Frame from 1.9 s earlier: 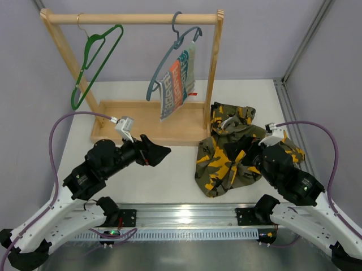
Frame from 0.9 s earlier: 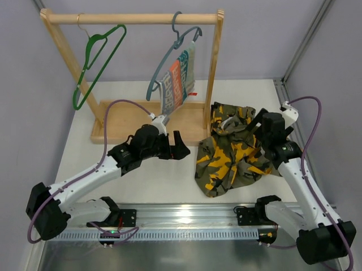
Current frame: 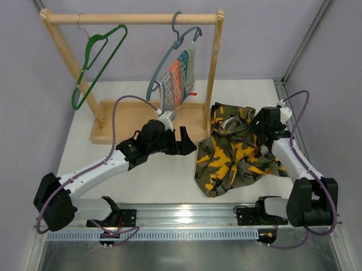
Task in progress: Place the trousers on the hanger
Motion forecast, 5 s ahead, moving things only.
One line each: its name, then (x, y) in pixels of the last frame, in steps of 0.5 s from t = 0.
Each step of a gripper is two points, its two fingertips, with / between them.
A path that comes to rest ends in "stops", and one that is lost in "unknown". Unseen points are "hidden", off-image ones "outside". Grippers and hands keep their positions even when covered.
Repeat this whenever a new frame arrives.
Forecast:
robot's left gripper: (180, 147)/(196, 148) (180, 147)/(196, 147) (179, 147)/(195, 148) (178, 146)/(194, 147) (178, 145)/(194, 146) (173, 145)/(190, 146) (172, 147)/(188, 147) (172, 149)/(189, 149) (176, 146)/(193, 147) (174, 144)/(191, 145) (169, 141)/(187, 142)
robot's right gripper: (252, 126)/(265, 135) (253, 124)/(266, 134) (265, 128)/(265, 128) (259, 120)/(259, 120) (219, 129)/(219, 129) (213, 128)/(222, 130) (249, 118)/(261, 127) (238, 126)/(249, 132) (239, 118)/(251, 123) (238, 117)/(243, 119) (253, 120)/(254, 120)

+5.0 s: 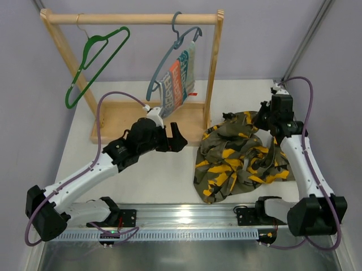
camouflage trousers: (240, 158) (240, 161) (223, 175) (215, 181) (209, 176) stops
blue hanger with patterned towel: (175, 69) (175, 69) (172, 72) (177, 66) (175, 69) (179, 63) (181, 62) (184, 64) (185, 66) stops
robot's left gripper: (169, 140)/(187, 141) (170, 133)/(187, 134) (167, 129)/(184, 131) (144, 145)/(163, 141) (150, 142)/(169, 141) (170, 125)/(188, 129) (179, 133)/(197, 134) (181, 141)/(199, 140) (175, 137)/(193, 135) (170, 130)/(187, 129) (174, 125)/(189, 127)
robot's right gripper: (253, 121)/(254, 121) (226, 138)/(226, 138) (189, 164)/(189, 164) (177, 172)/(179, 170) (183, 171)/(189, 166) (207, 151)/(216, 149) (214, 151)/(223, 149) (217, 151)/(226, 150) (217, 154)/(225, 152) stops

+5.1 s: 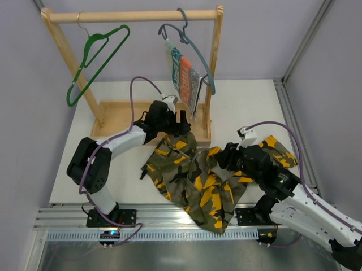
camouflage trousers: (209, 176) (209, 176) (207, 175) (200, 171) (195, 168) (195, 168) (195, 168) (191, 167) (184, 166) stops
robot's left gripper: (176, 127)/(190, 129) (184, 129)/(187, 130) (179, 128)/(179, 128) (152, 123)/(152, 123) (146, 126)/(146, 126) (146, 126)/(146, 126) (145, 127)/(145, 127) (125, 127)/(125, 127) (112, 128)/(113, 128) (112, 129)/(112, 129) (108, 137)/(124, 127)
robot's right gripper: (215, 155)/(223, 154) (215, 153)/(223, 153) (249, 127)/(256, 132) (261, 135)/(267, 141) (259, 129)/(266, 135) (258, 128)/(264, 134) (262, 133)/(262, 133) (305, 107)/(305, 107) (306, 144)/(306, 144) (304, 125)/(306, 129) (220, 135)/(226, 137)

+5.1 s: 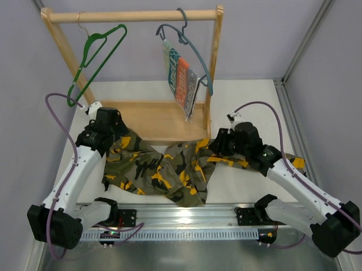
robot's left gripper: (106, 139)/(122, 129) (95, 148)/(107, 134) (94, 150)/(104, 134) (93, 152)/(102, 136) (96, 156)/(108, 141) (99, 173)/(108, 155) (115, 182)/(120, 165) (124, 187)/(128, 171) (122, 176)/(122, 175) (110, 158)/(110, 158) (86, 140)/(86, 139)
robot's right gripper: (209, 147)/(215, 146) (162, 186)/(165, 176) (159, 203)/(159, 191) (156, 187)/(156, 187) (160, 150)/(160, 150) (162, 147)/(162, 147) (162, 146)/(162, 146) (163, 146)/(163, 146) (165, 149)/(165, 149) (179, 143)/(187, 142) (237, 137)/(248, 144)

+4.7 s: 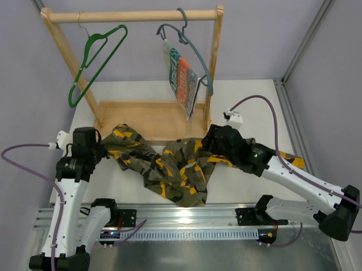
camouflage trousers: (188, 162) (175, 166) (172, 167) (172, 167) (176, 167) (187, 169) (189, 170) (188, 171) (181, 167) (174, 161) (174, 156)
robot's left gripper: (100, 147)/(100, 147) (78, 139)/(78, 139) (79, 139)/(79, 139) (79, 140)/(80, 140) (76, 141)/(76, 141) (58, 142)/(58, 141) (46, 148)/(46, 147) (38, 149)/(38, 149) (50, 147)/(50, 147) (54, 138)/(54, 138) (61, 129)/(61, 129)
robot's right gripper: (203, 140)/(214, 142) (260, 142)/(269, 151) (263, 154)/(271, 163) (263, 155)/(268, 163) (277, 154)/(277, 154) (317, 149)/(317, 149) (332, 146)/(332, 146) (337, 149)/(337, 149) (297, 135)/(297, 135) (286, 122)/(286, 122) (277, 114)/(277, 114)

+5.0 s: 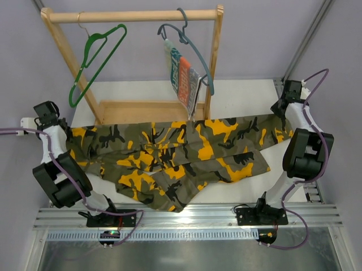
robot's left gripper: (61, 129)/(61, 129) (56, 127)/(57, 112) (73, 141)/(76, 124) (79, 156)/(84, 140) (81, 158)/(85, 141) (79, 161)/(83, 144) (86, 157)/(92, 141) (85, 156)/(91, 140) stops
robot's right gripper: (277, 113)/(277, 113) (269, 105)/(275, 109) (267, 134)/(273, 140) (262, 156)/(267, 163) (265, 160)/(265, 160) (278, 162)/(278, 162) (255, 159)/(260, 167) (258, 160)/(261, 165) (262, 164)/(266, 170) (263, 165)/(269, 172) (270, 169)/(270, 169)

